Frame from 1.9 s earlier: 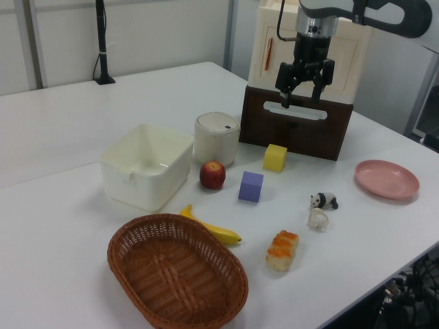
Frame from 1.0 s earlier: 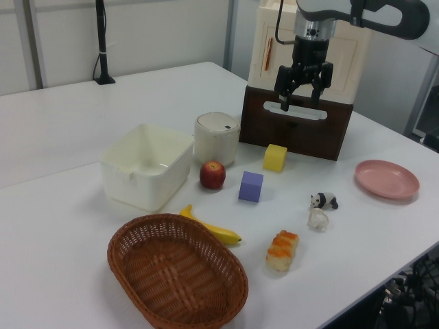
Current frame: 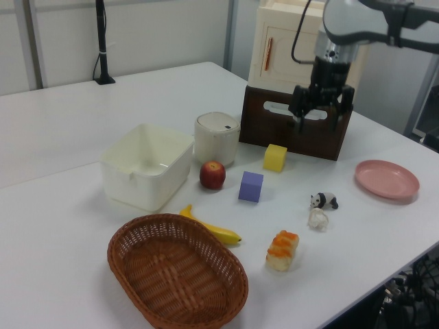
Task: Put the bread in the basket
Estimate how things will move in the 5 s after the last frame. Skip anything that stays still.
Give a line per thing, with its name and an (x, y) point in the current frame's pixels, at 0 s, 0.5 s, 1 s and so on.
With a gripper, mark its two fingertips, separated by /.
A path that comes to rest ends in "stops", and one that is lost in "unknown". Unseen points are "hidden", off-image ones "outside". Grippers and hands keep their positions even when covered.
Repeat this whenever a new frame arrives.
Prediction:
gripper: (330, 130)/(299, 132) (328, 168)/(293, 165) (326, 195)/(289, 189) (312, 213)/(276, 210) (310, 226)/(274, 224) (307, 235)/(272, 235) (307, 233)/(272, 232) (312, 242)/(277, 241) (309, 247)/(274, 246) (306, 245)/(272, 244) (297, 247)/(282, 247)

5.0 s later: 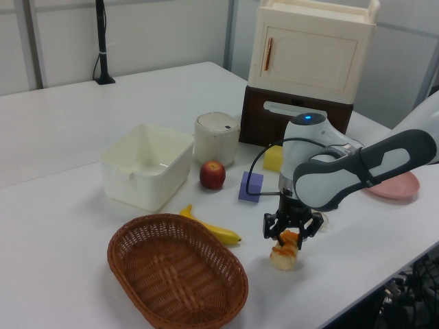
bread roll: (285, 250) (283, 249) (265, 207) (231, 203) (202, 212) (165, 240) (137, 257) stops
gripper: (298, 247)/(281, 247) (291, 246)/(287, 247) (272, 205)/(269, 205) (240, 190)/(238, 190) (206, 208)/(203, 208) (196, 225)/(190, 227) (210, 221)/(175, 228) (222, 191)/(187, 194) (290, 134)/(262, 144) (313, 120)/(285, 128) (317, 109)/(287, 116)

